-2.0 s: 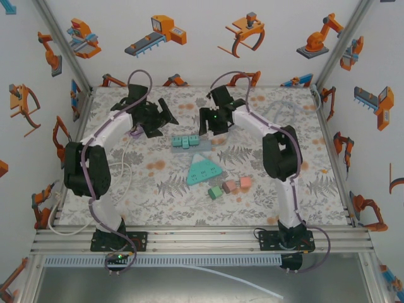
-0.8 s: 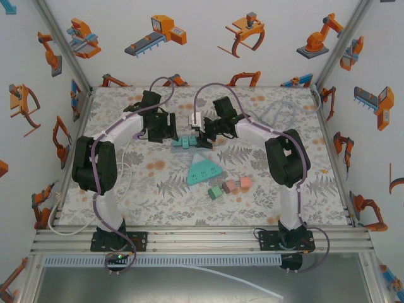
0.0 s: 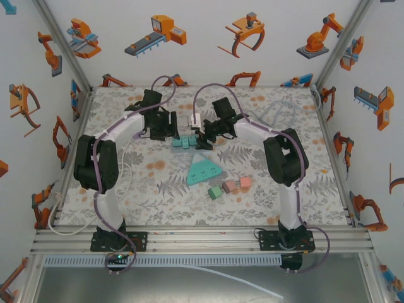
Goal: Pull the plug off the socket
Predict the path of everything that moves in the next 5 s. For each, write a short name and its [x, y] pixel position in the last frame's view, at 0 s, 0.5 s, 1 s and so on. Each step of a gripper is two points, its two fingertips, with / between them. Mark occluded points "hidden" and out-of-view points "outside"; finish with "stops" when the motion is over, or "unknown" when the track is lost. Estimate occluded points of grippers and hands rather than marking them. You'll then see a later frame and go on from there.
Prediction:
teal plug adapter: [194, 140] [194, 140] [194, 140] [194, 140] [194, 140] [194, 140] [194, 140] [194, 140] [194, 140] [192, 135] [191, 129]
robot's right gripper: [191, 144]/[190, 132] [190, 144]/[190, 132] [188, 145]/[187, 137] [187, 142]/[187, 136] [187, 141]/[188, 135] [187, 142]/[187, 136] [187, 142]/[187, 136] [186, 141]/[187, 136] [186, 142]/[187, 136] [187, 140]/[188, 135] [179, 127]/[180, 120]

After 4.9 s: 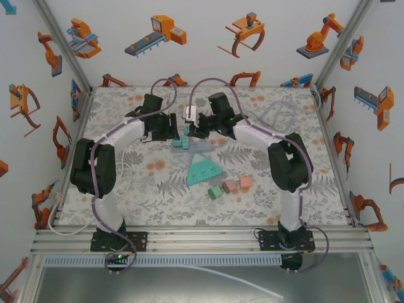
teal plug adapter: [189, 130] [196, 123] [230, 122] [240, 151] [240, 167] [242, 170] [246, 171] stops
robot's left gripper: [168, 132]/[178, 131] [167, 131]/[178, 130] [165, 134]/[179, 133] [171, 126]/[184, 126] [177, 140]/[192, 147] [175, 139]/[191, 146] [173, 139]/[191, 145] [160, 139]/[181, 141] [157, 129]/[172, 126] [164, 132]/[177, 130] [168, 133]/[179, 131]
robot's right gripper: [183, 132]/[184, 125] [187, 124]/[189, 118] [233, 106]/[239, 107] [239, 140]/[244, 143] [240, 156]/[245, 160] [240, 159]/[246, 163] [246, 160]/[255, 166] [246, 145]/[257, 147] [208, 142]/[212, 129] [186, 140]/[186, 124] [182, 146]/[182, 133]

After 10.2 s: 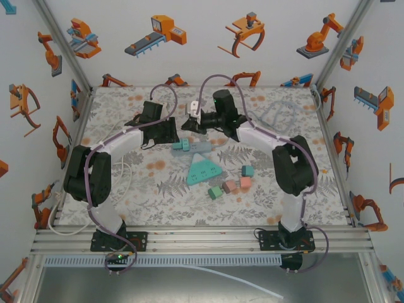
teal plug adapter: [186, 145] [186, 145] [186, 145] [186, 145] [186, 145] [186, 145] [186, 145] [186, 145] [185, 139] [187, 123] [205, 114]
robot's right gripper: [179, 126]/[179, 123] [182, 145]/[183, 132] [179, 147]/[179, 137] [179, 147]/[179, 139] [179, 147]/[178, 139] [178, 147]/[178, 139] [178, 146]/[178, 138] [178, 146]/[178, 138] [178, 145]/[178, 137] [172, 116]/[172, 106] [198, 111]/[203, 103]

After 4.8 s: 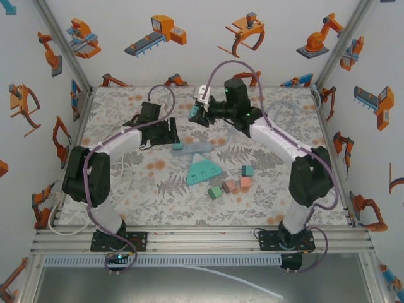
teal plug adapter: [193, 112] [218, 128] [231, 152] [232, 162] [231, 165] stops
robot's left gripper: [167, 134]/[179, 133] [163, 135]/[182, 133] [160, 122]/[178, 125] [157, 129]/[176, 134] [156, 130]/[175, 134] [150, 132]/[171, 134] [139, 134]/[159, 131] [140, 140]/[157, 136] [142, 145]/[159, 140] [151, 146]/[164, 140] [161, 147]/[170, 142]
robot's right gripper: [186, 114]/[188, 104] [216, 116]/[224, 113] [227, 147]/[236, 147] [225, 154]/[234, 155] [225, 159]/[235, 159] [224, 146]/[236, 146] [205, 136]/[211, 122] [184, 134]/[184, 119] [172, 140]/[171, 125] [174, 149]/[173, 142] [174, 148]/[173, 143]

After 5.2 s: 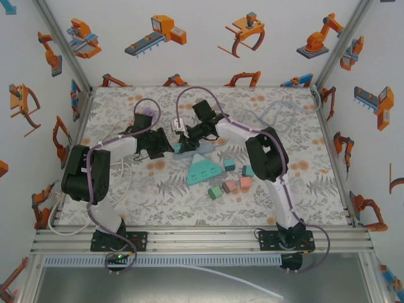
teal plug adapter: [179, 148] [178, 148] [178, 148] [178, 147] [175, 141] [174, 135] [179, 140] [180, 140] [179, 140] [179, 141] [177, 137]
grey-blue power strip: [193, 150] [193, 150] [194, 150] [194, 150] [193, 146] [192, 141] [194, 146] stops
robot's left gripper: [162, 147]/[171, 143] [163, 147]/[171, 143] [163, 146]/[171, 143] [163, 146]/[171, 143] [165, 144]/[173, 141] [164, 148]/[171, 145] [162, 143]/[171, 139] [164, 143]/[172, 139] [166, 142]/[174, 138] stops
robot's right gripper: [174, 148]/[173, 143] [173, 146]/[173, 141] [173, 149]/[173, 143] [172, 146]/[172, 141] [171, 141]/[171, 136] [170, 131]/[171, 125] [174, 138]/[175, 131] [176, 141]/[177, 133] [174, 137]/[174, 131] [172, 141]/[173, 135] [170, 135]/[172, 130]

